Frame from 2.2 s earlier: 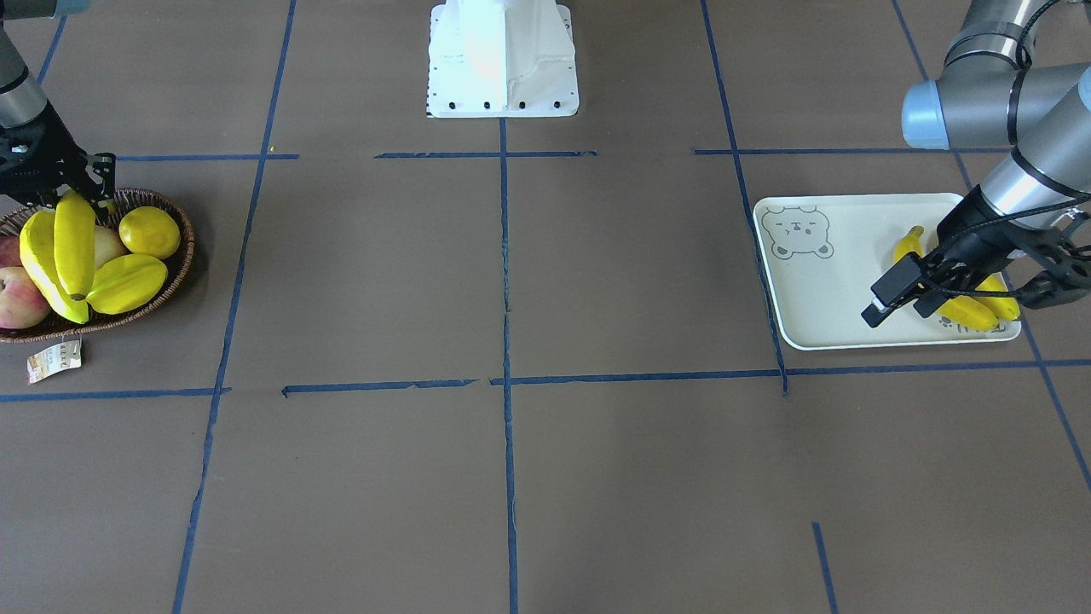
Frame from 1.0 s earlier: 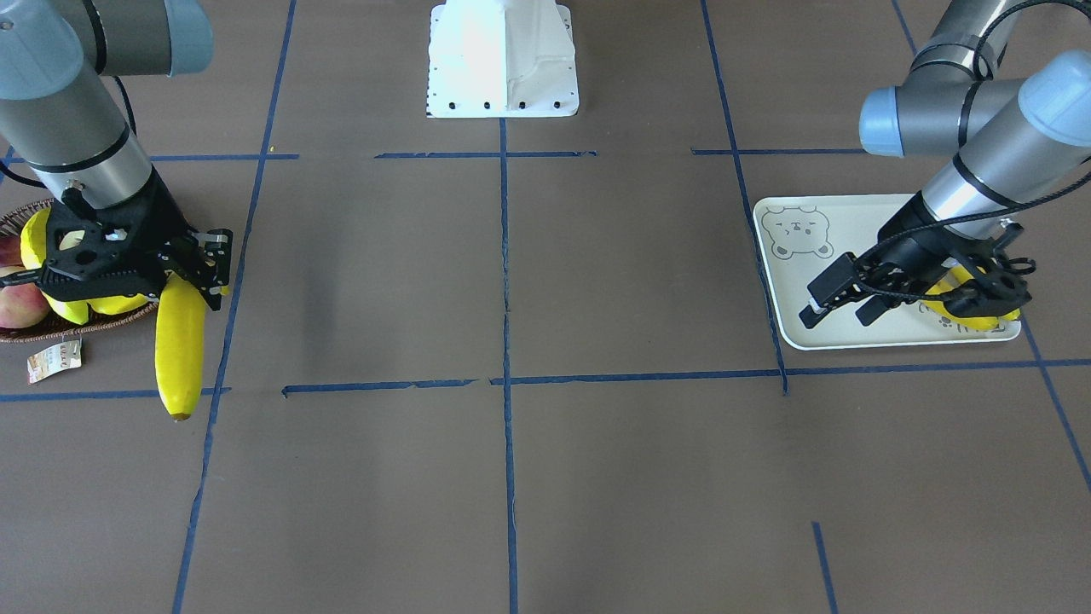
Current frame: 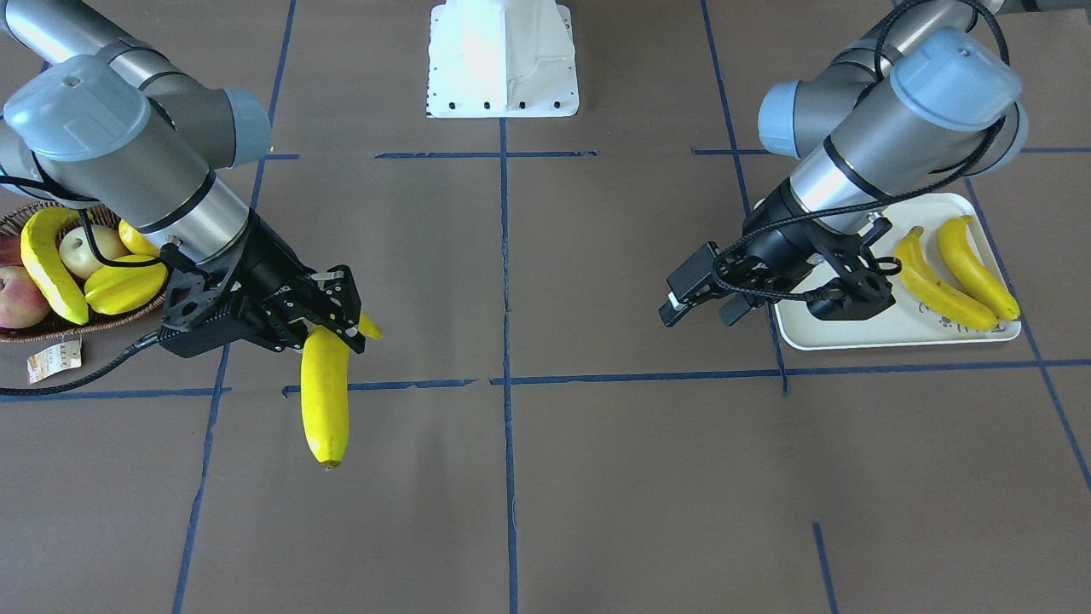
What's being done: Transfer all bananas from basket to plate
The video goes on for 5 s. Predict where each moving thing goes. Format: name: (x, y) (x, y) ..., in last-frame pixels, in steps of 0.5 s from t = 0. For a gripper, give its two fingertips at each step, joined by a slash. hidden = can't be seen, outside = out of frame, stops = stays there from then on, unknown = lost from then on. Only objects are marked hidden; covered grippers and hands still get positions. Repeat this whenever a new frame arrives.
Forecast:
yellow banana: (327, 389) (385, 346) (442, 303) (484, 274) (501, 266) (514, 268) (553, 274) (591, 280) (640, 258) (687, 230) (698, 230)
robot's left gripper: (722, 321)/(667, 321) (658, 295)/(606, 295) (569, 270)/(514, 267) (534, 257)/(479, 254) (519, 258)/(470, 256) (500, 261)/(476, 260) (507, 265)/(483, 264) (580, 294)/(560, 295) (639, 281)/(620, 288) (693, 246)/(675, 255) (711, 244)/(694, 253)
robot's right gripper: (359, 349)/(332, 359) (429, 299)/(405, 313) (474, 257)/(453, 273) (514, 225)/(494, 242) (521, 220)/(500, 238) (523, 215)/(500, 236) (498, 217)/(447, 261) (416, 260)/(361, 293) (365, 303)/(305, 319) (331, 309)/(266, 315) (340, 294)/(273, 298)

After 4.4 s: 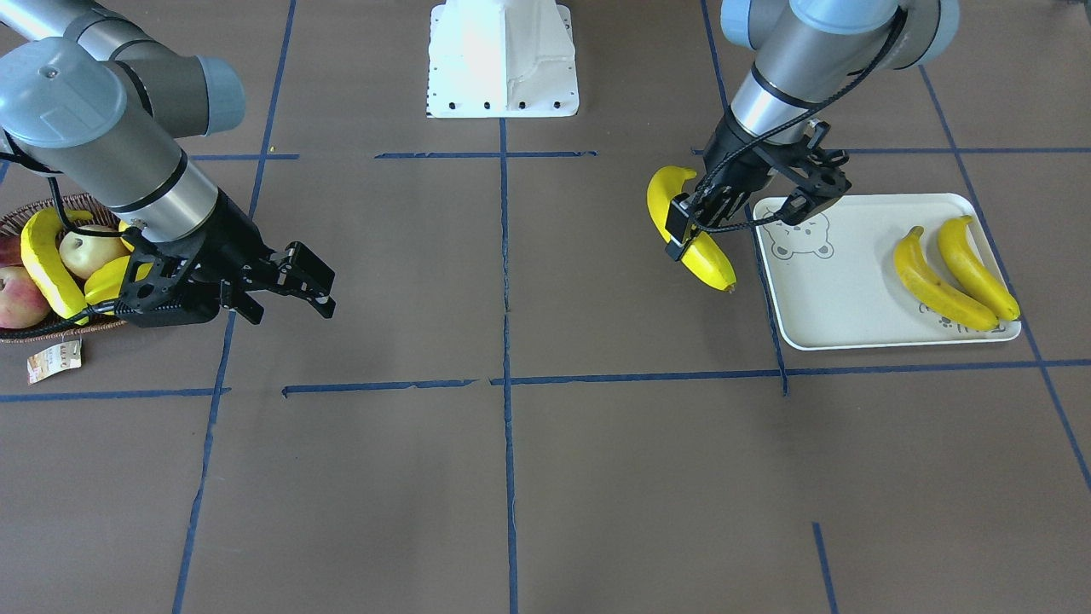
yellow banana: (685, 230) (696, 230) (708, 229) (719, 229) (724, 230) (729, 231) (732, 232) (733, 233) (738, 235) (753, 238) (769, 242)
robot's left gripper: (689, 248)/(671, 257) (709, 244)/(692, 253) (720, 245)/(703, 255) (725, 246)/(709, 256) (729, 247)/(712, 257) (732, 249)/(716, 259) (737, 251)/(720, 261) (738, 251)/(722, 262) (738, 252)/(722, 263) (750, 255)/(735, 267) (827, 257)/(815, 271)
robot's right gripper: (333, 312)/(268, 318) (340, 294)/(272, 299) (341, 292)/(273, 297) (342, 292)/(274, 297) (343, 291)/(275, 296) (343, 291)/(275, 296) (341, 293)/(273, 298) (340, 294)/(271, 299) (344, 289)/(276, 294) (338, 289)/(269, 293) (283, 279)/(207, 285)

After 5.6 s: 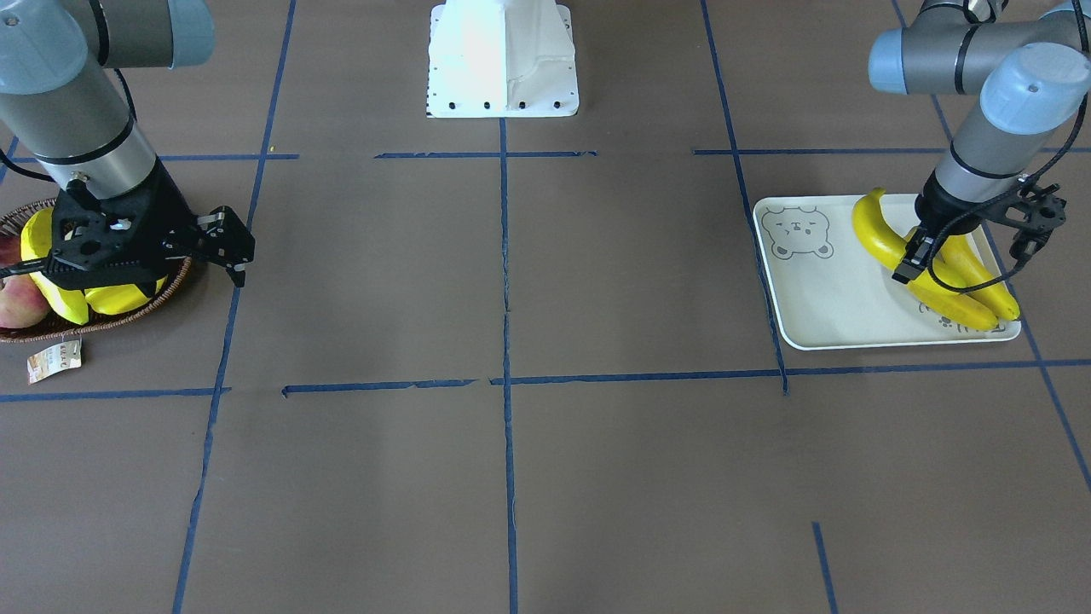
yellow banana: (892, 249) (892, 265) (892, 280) stops
robot's left gripper: (908, 262)/(898, 279) (920, 269)/(901, 289) (999, 262)/(948, 281) outside/(1070, 255) outside outside/(1068, 261) outside/(1066, 262) outside/(1065, 260) outside/(1064, 257) stops
robot's right gripper: (243, 282)/(163, 292) (183, 301)/(97, 316) (75, 314)/outside outside outside outside (40, 231)/outside (67, 236)/(21, 251) (68, 240)/(42, 248) (59, 233)/(37, 243) (15, 229)/outside

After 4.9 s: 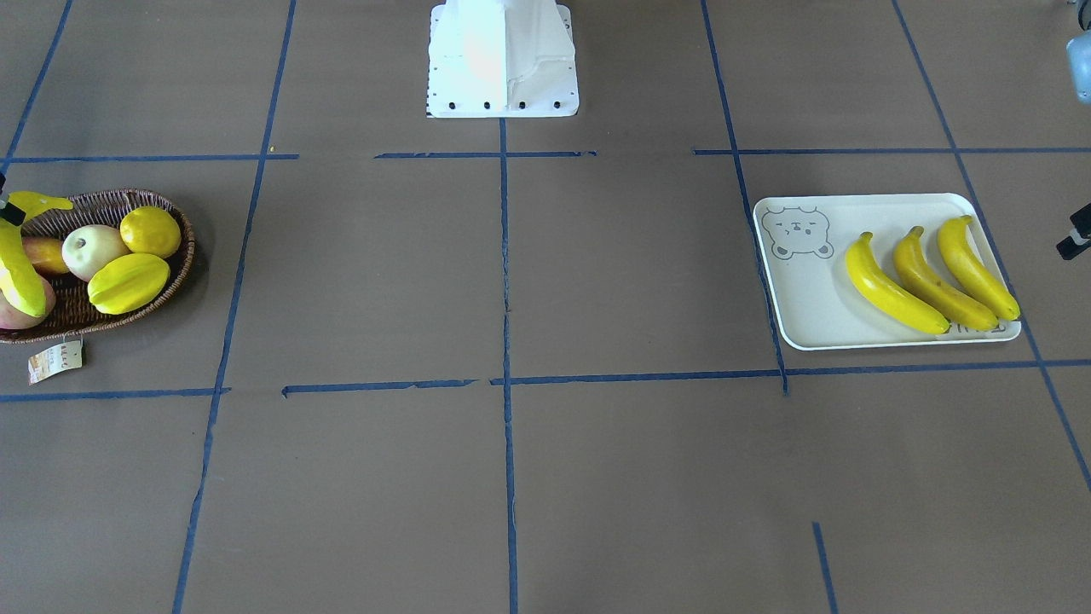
bright yellow long-stemmed banana: (15, 256) (85, 286) (154, 316) (223, 346) (310, 330) (398, 311) (479, 293) (520, 277) (521, 267) (521, 257) (522, 249)
robot's left gripper: outside/(1062, 253) (1077, 263)/(1011, 257) (948, 281)/(885, 279) (850, 279)/(788, 278) (755, 272)/(694, 269) (664, 271)/(603, 266) (599, 271)/(537, 269) (560, 274)/(499, 279) (546, 276)/(488, 284) (539, 281)/(493, 287) (527, 285)/(500, 288)
robot's right gripper: (22, 224)/outside (27, 263)/(2, 276) (116, 300)/(88, 313) (232, 305)/(204, 317) (359, 289)/(331, 300) (436, 263)/(408, 275) (491, 245)/(464, 258) (523, 230)/(496, 243) (529, 219)/(502, 232) (525, 207)/(498, 221) (522, 206)/(495, 220)

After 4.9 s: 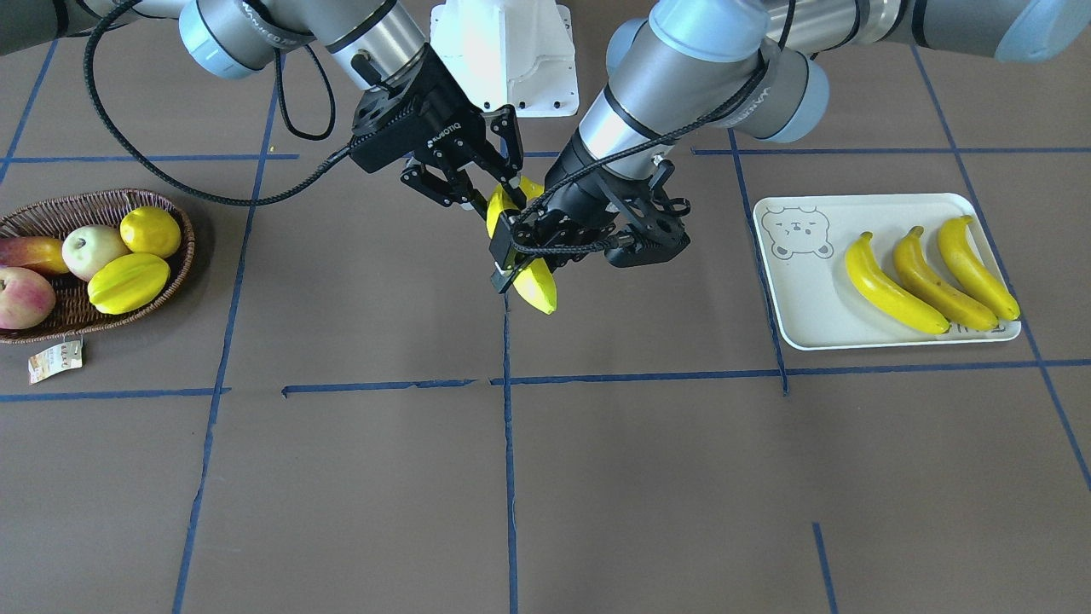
bright yellow long-stemmed banana: (522, 249) (523, 249) (525, 250) (530, 252) (621, 278) (752, 294) (863, 293) (874, 292) (869, 294) stops
robot's left gripper: (532, 283)/(497, 288) (524, 284)/(501, 287) (525, 286)/(504, 289) (541, 292)/(520, 296) (668, 327)/(653, 335) (823, 330)/(814, 344) (886, 319)/(880, 333) (905, 308)/(893, 330) (955, 296)/(914, 321) outside/(1034, 286) outside
robot's right gripper: (522, 206)/(495, 220) (522, 206)/(496, 219) (525, 204)/(492, 221) (519, 192)/(454, 224) (428, 234)/(360, 252) (341, 279)/(266, 286) (310, 291)/(233, 299) (298, 296)/(221, 303) (192, 315)/(103, 324) outside outside

